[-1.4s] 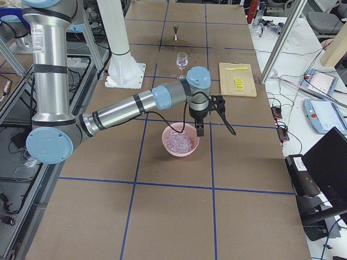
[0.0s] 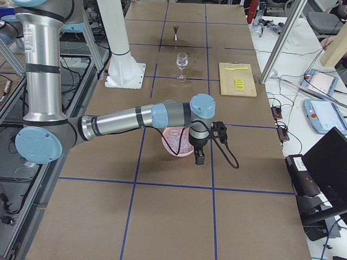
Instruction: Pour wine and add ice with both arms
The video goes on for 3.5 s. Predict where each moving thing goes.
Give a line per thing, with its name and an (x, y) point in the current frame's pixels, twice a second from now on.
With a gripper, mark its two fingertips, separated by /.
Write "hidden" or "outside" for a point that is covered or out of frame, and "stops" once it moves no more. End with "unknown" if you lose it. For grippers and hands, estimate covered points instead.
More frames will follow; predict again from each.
robot's right gripper: (194, 145)/(198, 163) (194, 144)/(198, 162) (194, 143)/(197, 161) (194, 142)/(197, 160) (192, 150)/(195, 168) (192, 152)/(195, 170) stops

